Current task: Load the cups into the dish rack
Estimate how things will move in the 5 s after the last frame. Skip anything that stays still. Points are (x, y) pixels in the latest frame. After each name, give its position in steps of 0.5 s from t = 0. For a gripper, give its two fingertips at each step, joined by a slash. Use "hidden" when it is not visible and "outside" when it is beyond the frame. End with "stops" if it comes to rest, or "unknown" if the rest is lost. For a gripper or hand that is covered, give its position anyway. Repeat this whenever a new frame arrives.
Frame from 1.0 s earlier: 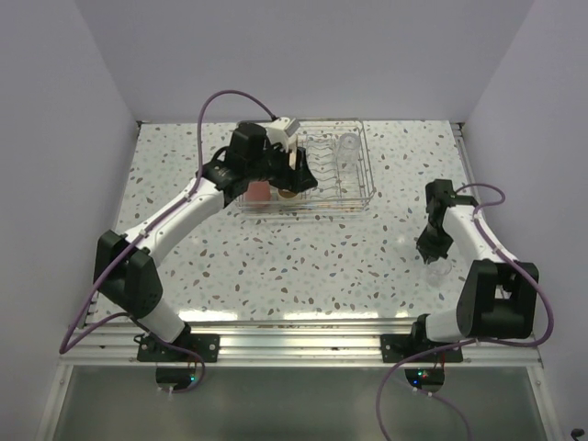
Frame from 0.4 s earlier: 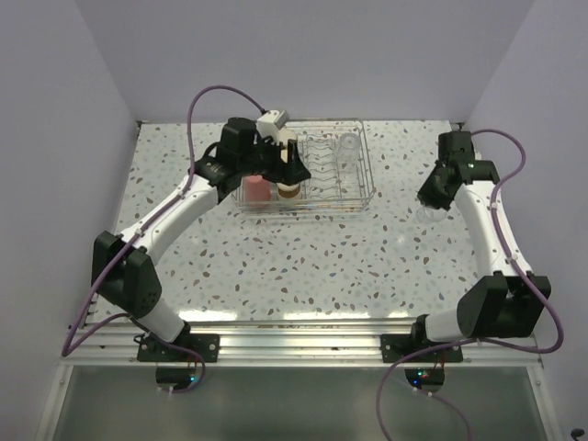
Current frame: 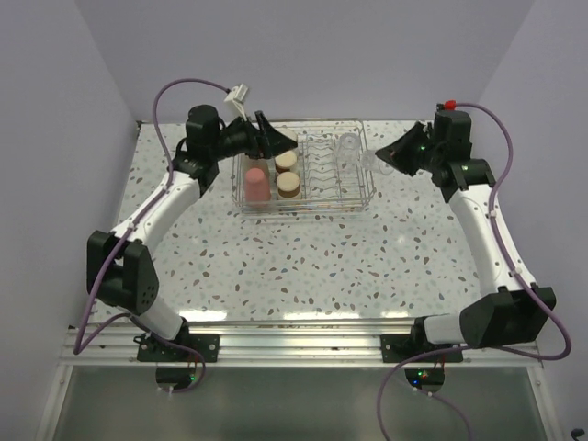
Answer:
clear plastic cup: (376, 162) (335, 129) (301, 134) (292, 137) (292, 137) (293, 139) (292, 144) (291, 147) (301, 144) (303, 137) (298, 130)
robot's left gripper: (282, 143)/(297, 144) (295, 143)/(295, 141) (293, 143)/(288, 138) (289, 143)/(283, 136) (287, 141)/(283, 137) (286, 137)/(283, 136) (286, 135)/(283, 134) (285, 135)/(281, 134) (286, 133)/(282, 133) (286, 136)/(288, 134) (298, 136)/(296, 137)
robot's right gripper: (378, 153)/(379, 153) (341, 120)/(342, 121) (305, 130)/(306, 130) (299, 133)/(299, 133) (300, 135)/(300, 136) (301, 137)/(301, 137) (300, 143)/(300, 143) (300, 142)/(300, 142) (314, 139)/(314, 139) (313, 133)/(313, 133) (307, 128)/(308, 129)

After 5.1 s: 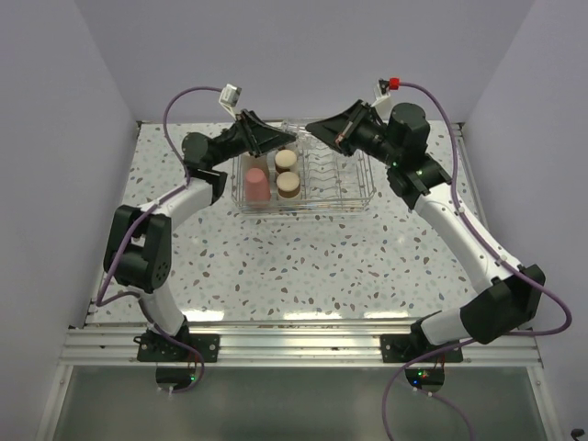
clear plastic cup: (297, 130) (298, 130) (301, 134) (305, 135) (340, 138) (358, 154) hidden hidden hidden hidden (353, 185)
robot's left gripper: (297, 136)/(295, 137) (297, 136)/(293, 136) (299, 139)/(295, 134) (300, 138)/(299, 136) (329, 123)/(336, 127) (345, 162)/(357, 169) (348, 175)/(359, 185) (343, 180)/(354, 191) (340, 173)/(359, 190) (339, 167)/(360, 184) (266, 113)/(296, 123)
robot's right gripper: (307, 127)/(307, 128) (307, 131)/(308, 131) (310, 137)/(310, 138) (309, 140)/(322, 153) (367, 145)/(388, 165) (375, 162)/(400, 180) (375, 166)/(401, 183) (372, 165)/(399, 182) (371, 165)/(398, 182) (369, 163)/(396, 179) (367, 152)/(393, 168)

